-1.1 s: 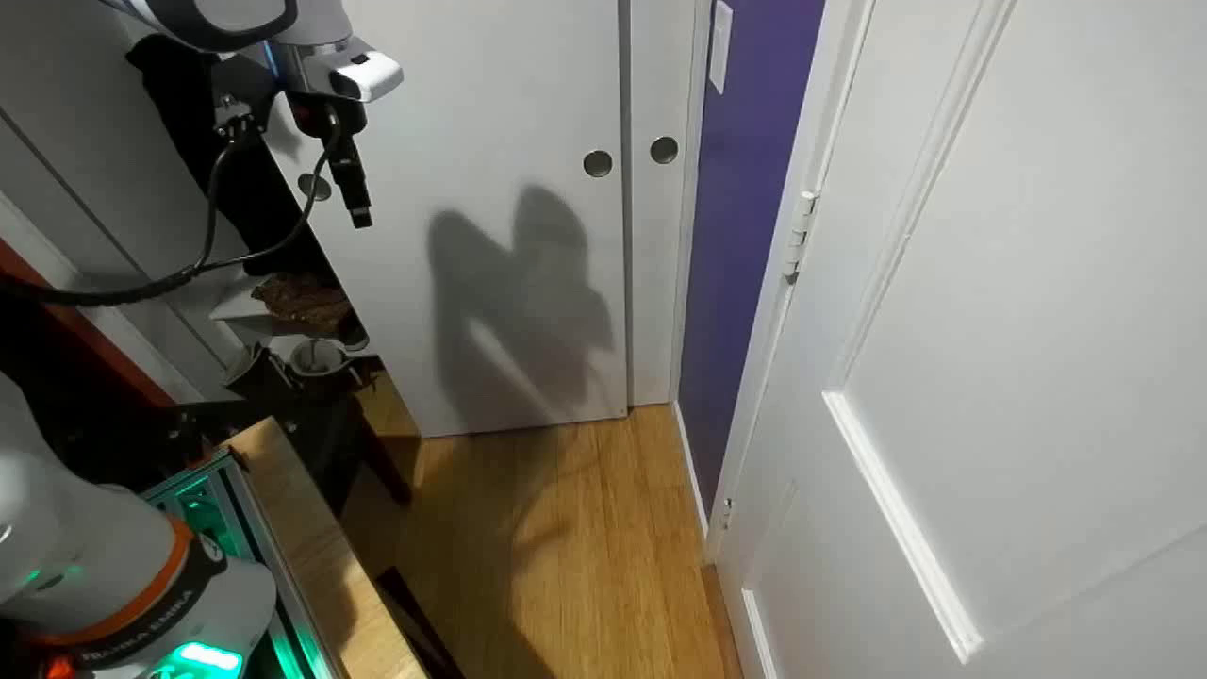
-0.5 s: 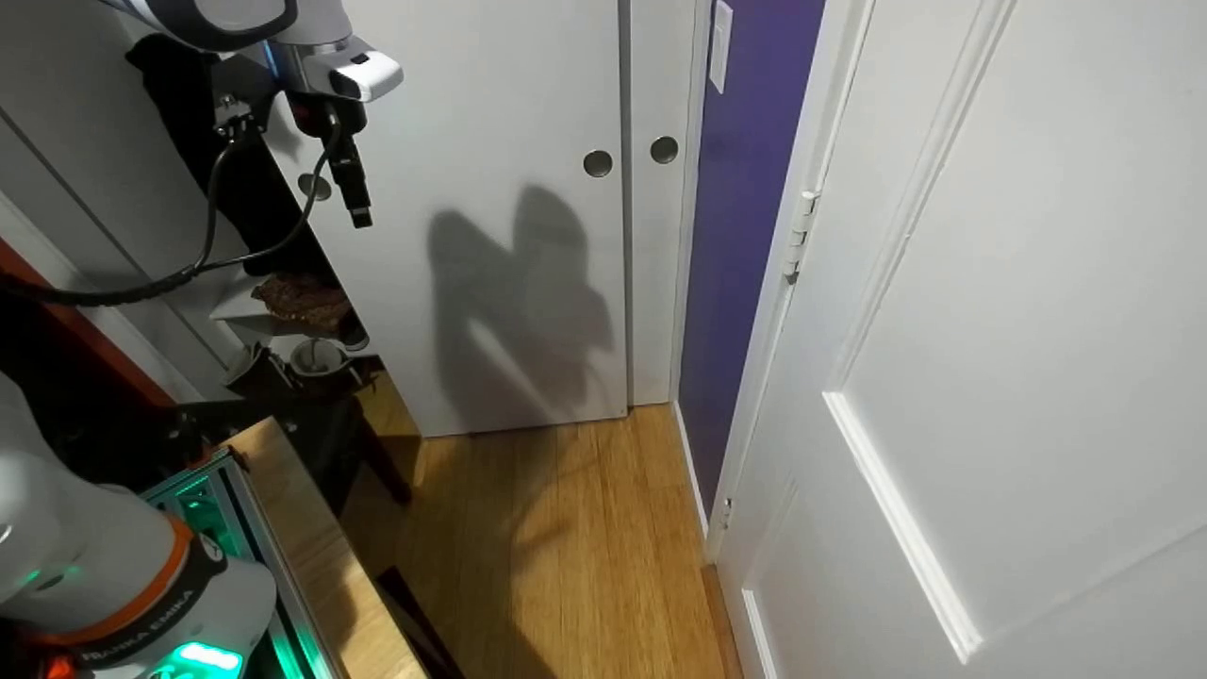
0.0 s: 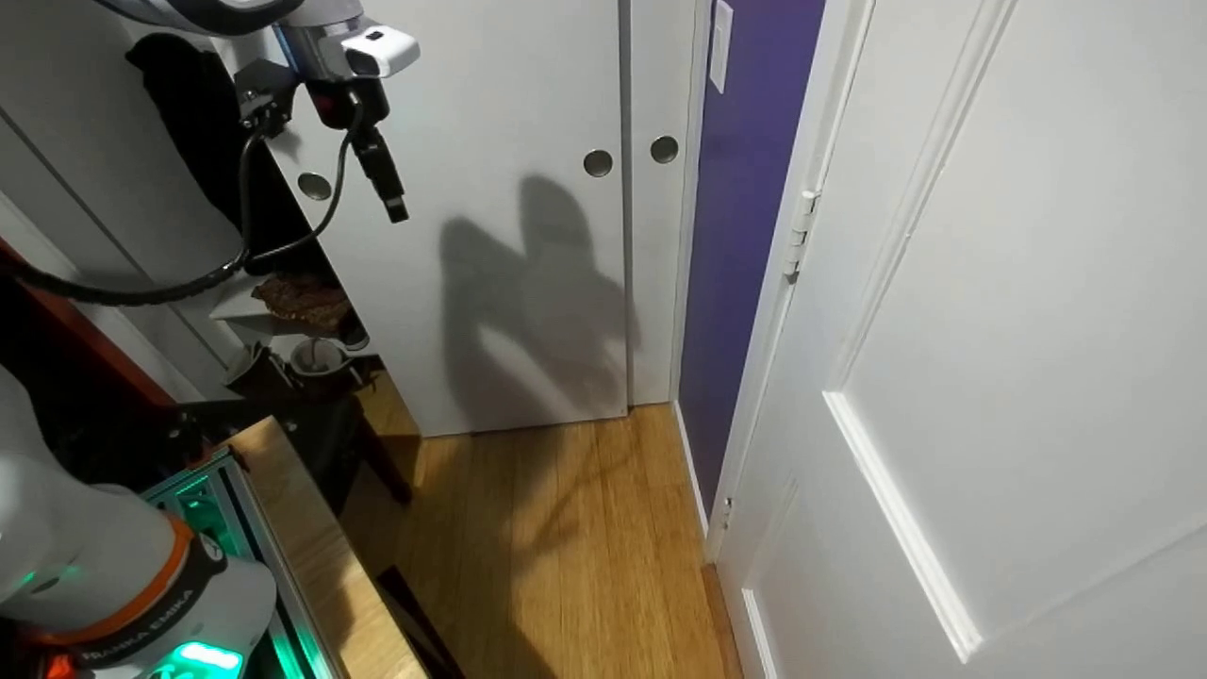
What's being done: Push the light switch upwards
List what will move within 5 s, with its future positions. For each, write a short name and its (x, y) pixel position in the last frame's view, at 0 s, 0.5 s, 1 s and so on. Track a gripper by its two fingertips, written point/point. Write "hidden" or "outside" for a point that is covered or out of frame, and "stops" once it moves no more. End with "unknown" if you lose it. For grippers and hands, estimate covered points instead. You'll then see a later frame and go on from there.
gripper: (403, 220)/(386, 192) (508, 159)/(475, 144) (587, 102)/(546, 92) (642, 64)/(598, 55) (647, 62)/(603, 53) (666, 51)/(635, 47) (675, 44)/(671, 44) (697, 38)/(697, 38) (705, 35)/(705, 35) (713, 37)/(713, 37) (716, 37)/(716, 37)

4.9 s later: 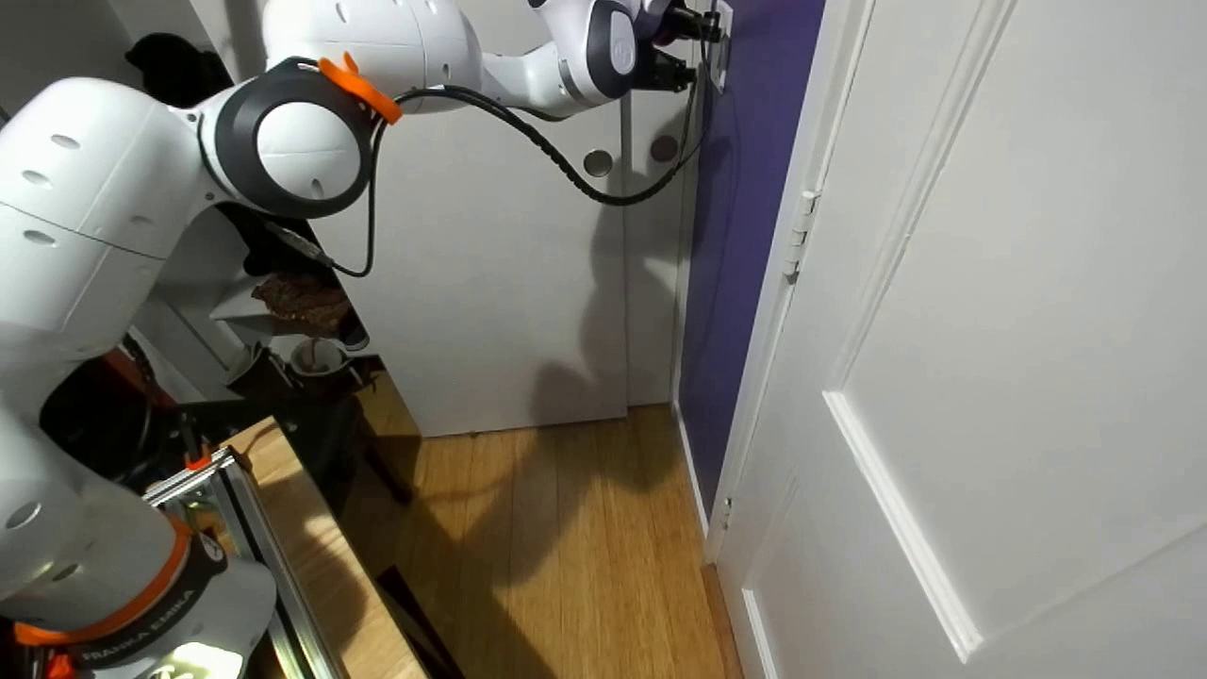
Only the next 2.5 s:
gripper: (717, 38)/(716, 38) (691, 50)/(690, 50) (666, 64)/(647, 60) (644, 100)/(607, 89) (595, 115)/(563, 97) (518, 149)/(487, 132)

